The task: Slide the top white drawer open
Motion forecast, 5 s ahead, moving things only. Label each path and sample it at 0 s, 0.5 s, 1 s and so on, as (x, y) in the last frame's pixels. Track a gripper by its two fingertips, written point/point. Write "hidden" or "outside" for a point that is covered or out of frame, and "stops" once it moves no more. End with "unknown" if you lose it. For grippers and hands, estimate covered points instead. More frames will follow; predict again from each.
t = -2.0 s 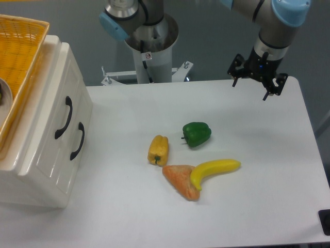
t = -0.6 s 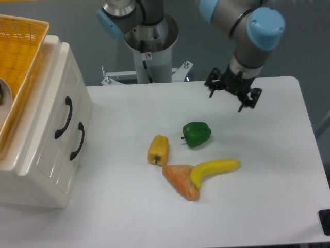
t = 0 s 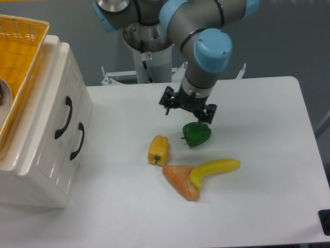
gripper: (194, 125)/(167, 113) (164, 130)/(135, 121) (137, 130)/(107, 121) (122, 129)/(92, 121) (118, 130)/(87, 122) (108, 129)/(77, 121) (104, 126)/(73, 119) (101, 125)/(70, 118) (97, 125)/(66, 117) stops

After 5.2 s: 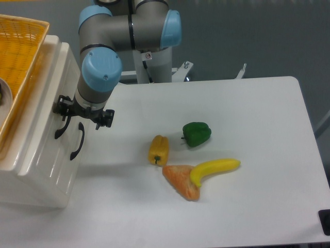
top white drawer: (22, 117) (22, 117) (22, 117) (25, 117) (28, 118) (32, 119) (37, 119) (44, 119) (51, 119) (58, 119) (64, 120)
gripper: (96, 126)/(66, 118) (96, 126)/(66, 118) (98, 128)/(68, 120) (101, 128)/(71, 121) (106, 130)/(76, 122) (109, 133)/(79, 125) (116, 133)/(86, 125) (124, 134)/(95, 125) (131, 135)/(103, 125) (139, 136)/(110, 126) (146, 134)/(117, 125)

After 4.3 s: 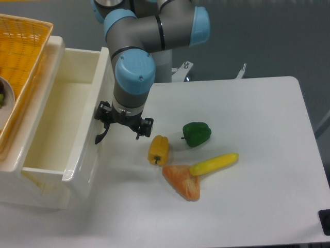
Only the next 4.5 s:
top white drawer: (56, 119) (62, 120) (68, 120) (72, 120) (76, 119) stops
gripper: (137, 136)/(108, 126) (144, 134)/(115, 125) (150, 134)/(121, 125) (159, 134)/(130, 124) (159, 133)/(130, 124) (155, 134)/(126, 124) (157, 134)/(128, 124) (159, 131)/(130, 121) (156, 132)/(127, 122) (168, 133)/(139, 123)

